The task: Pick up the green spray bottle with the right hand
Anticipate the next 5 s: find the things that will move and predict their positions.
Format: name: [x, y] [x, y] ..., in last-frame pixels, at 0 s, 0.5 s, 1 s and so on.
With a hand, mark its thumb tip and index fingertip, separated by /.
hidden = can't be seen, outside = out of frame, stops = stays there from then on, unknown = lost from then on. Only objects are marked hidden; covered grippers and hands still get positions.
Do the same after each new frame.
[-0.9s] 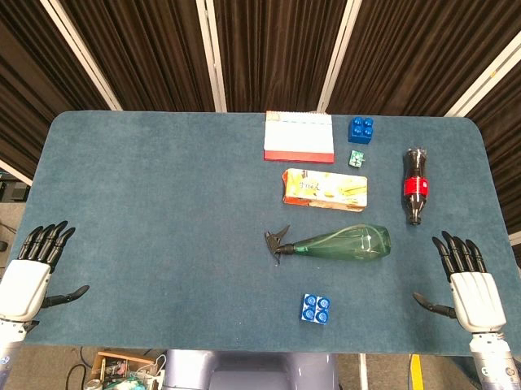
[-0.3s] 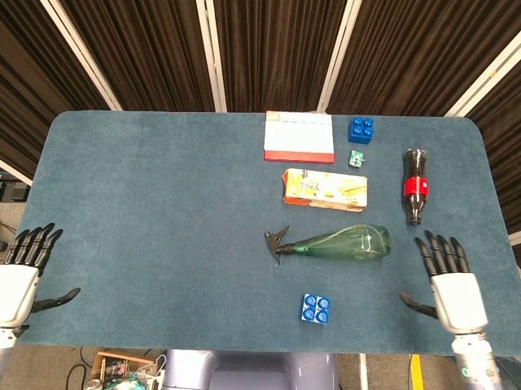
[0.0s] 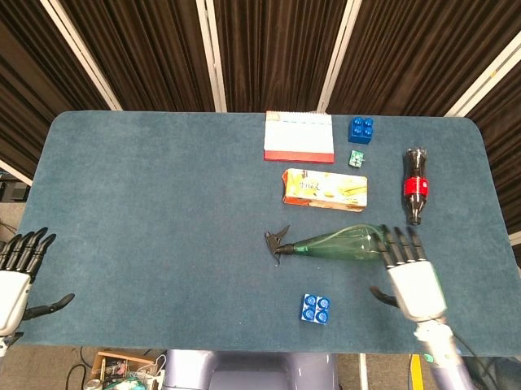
green spray bottle: [336, 244] [336, 244] [336, 244] [336, 244] [338, 241] [337, 235] [322, 225] [334, 200] [349, 205] [363, 224] [356, 234]
left robot hand: [74, 295]/[55, 235] [68, 296]/[50, 235] [66, 293]/[46, 232] [67, 289]/[48, 229] [69, 285]/[50, 226] [70, 284]/[51, 226] [68, 287]/[48, 227] [69, 287]/[50, 227] [71, 287]/[52, 227] [73, 289]/[57, 229] [75, 291]/[60, 231]
right robot hand: [370, 288]/[374, 233] [328, 282]/[323, 225] [306, 262]/[296, 220] [306, 256]/[297, 215] [308, 250]/[302, 212] [310, 247]/[307, 215] [307, 241]/[306, 216] [327, 216]/[348, 188] [346, 210]/[363, 180] [360, 226]/[375, 198] [354, 237]/[364, 211]

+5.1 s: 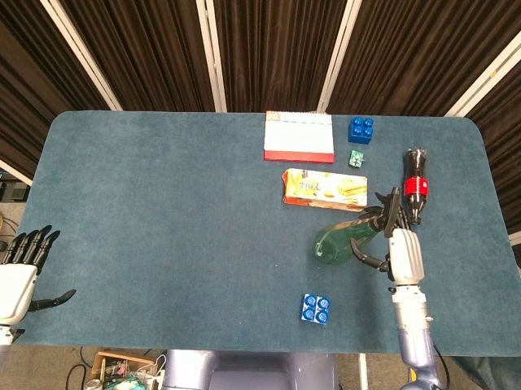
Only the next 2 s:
green spray bottle: [353, 235] [347, 238] [342, 244] [336, 247] [331, 239]
right robot hand: [352, 239]/[361, 213] [345, 243]/[354, 219] [340, 250]/[348, 226] [336, 256]/[344, 229] [332, 264]/[350, 212]

